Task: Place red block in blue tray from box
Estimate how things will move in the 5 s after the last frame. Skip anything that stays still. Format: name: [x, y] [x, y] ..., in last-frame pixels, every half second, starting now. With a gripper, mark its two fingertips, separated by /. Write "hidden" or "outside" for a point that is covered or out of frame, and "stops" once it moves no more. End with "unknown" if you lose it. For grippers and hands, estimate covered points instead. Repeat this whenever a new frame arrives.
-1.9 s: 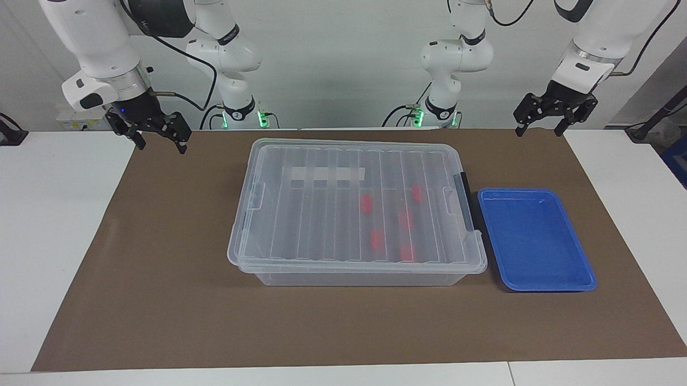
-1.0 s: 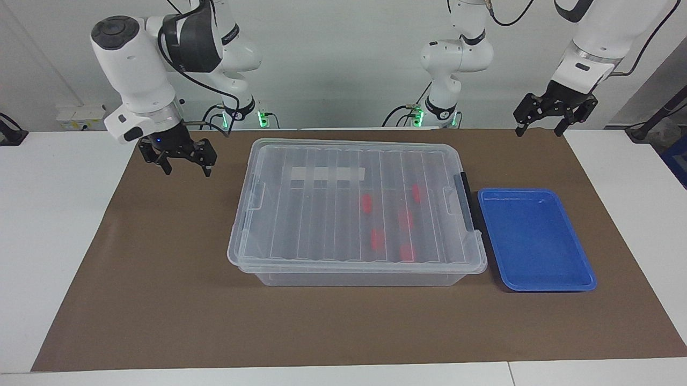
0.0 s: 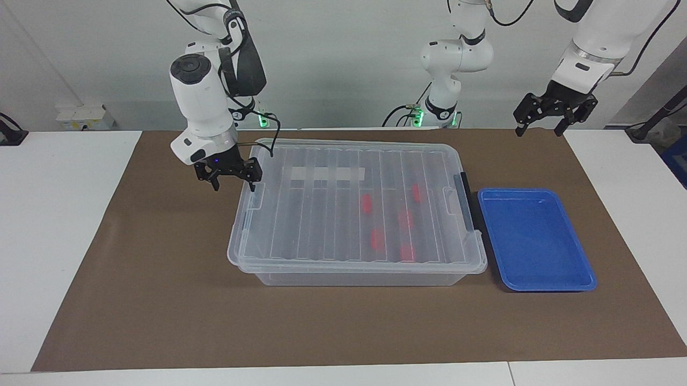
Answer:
clear plastic box lid: [355, 204] [353, 204] [328, 203] [311, 203] [279, 202] [266, 200] stops
robot's left gripper: [521, 134]/[558, 133] [521, 134]/[558, 133] [521, 134]/[558, 133] [521, 134]/[558, 133] [517, 133]/[554, 133] [485, 137]/[518, 131] [432, 154]/[462, 147] [402, 187]/[432, 181] [399, 199]/[428, 196] [388, 214]/[415, 212] [387, 215]/[414, 212]
robot's right gripper: [219, 188]/[252, 189] [215, 189]/[247, 190] [190, 190]/[223, 189] [160, 193]/[194, 188] [136, 192]/[170, 185] [129, 191]/[164, 184] [136, 176]/[174, 173] [157, 152]/[195, 156] [145, 150]/[184, 154] [137, 146]/[175, 152] [137, 146]/[175, 152]

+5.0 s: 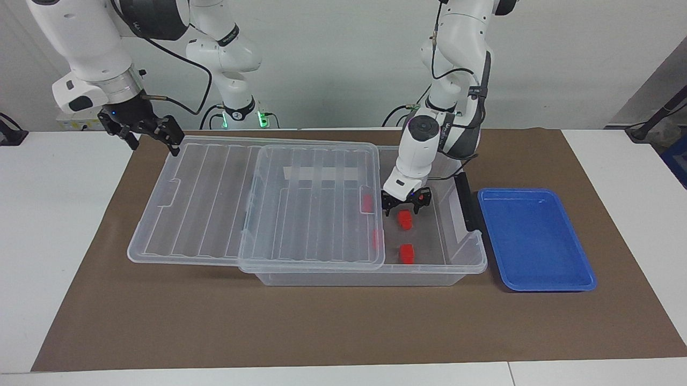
clear plastic box lid: [266, 200] [266, 200] [266, 200] [266, 200] [266, 200] [266, 200] [266, 200] [266, 200] [266, 200] [269, 200] [285, 201]
red block: [405, 219] [405, 219] [405, 218] [407, 216] [414, 205] [442, 179] [522, 174] [554, 183] [537, 204] [526, 221] [526, 229]
robot's left gripper: [387, 215]/[413, 212] [390, 217]/[416, 215] [397, 221]/[409, 220] [399, 218]/[410, 217] [409, 200]/[420, 199] [445, 170]/[458, 169] [533, 161]/[546, 161] [543, 190]/[555, 191] [526, 209]/[537, 209] [522, 222]/[532, 221] [517, 228]/[527, 227]
robot's right gripper: [137, 146]/[175, 152] [137, 146]/[175, 152] [137, 146]/[175, 152] [137, 146]/[175, 152] [137, 146]/[175, 152] [137, 146]/[175, 152] [137, 146]/[175, 152] [136, 159]/[161, 163] [139, 186]/[139, 187] [147, 193]/[147, 193] [165, 195]/[165, 195]

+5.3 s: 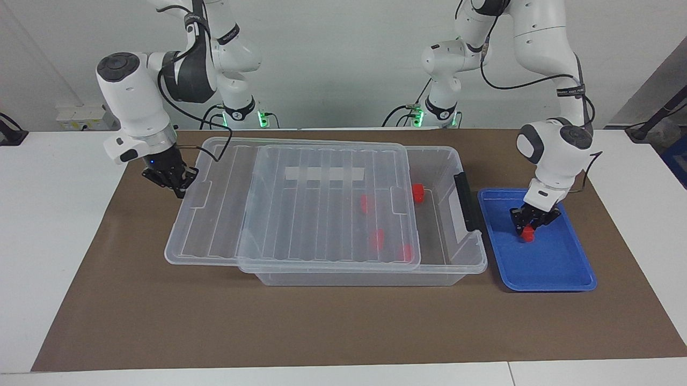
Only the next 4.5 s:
clear plastic box lid: [298, 202] [322, 202] [344, 203] [355, 204] stops
robot's left gripper: [521, 232]/[531, 231] [518, 234]/[537, 233] [521, 215]/[552, 214] [531, 163]/[566, 163] [524, 146]/[561, 148] [515, 125]/[553, 128] [506, 144]/[543, 147] [499, 141]/[536, 142] stops
robot's right gripper: [181, 195]/[181, 195] [210, 192]/[211, 192] [237, 188]/[237, 188] [240, 187]/[240, 187] [216, 184]/[225, 183] [164, 163]/[199, 165] [147, 148]/[185, 150] stops

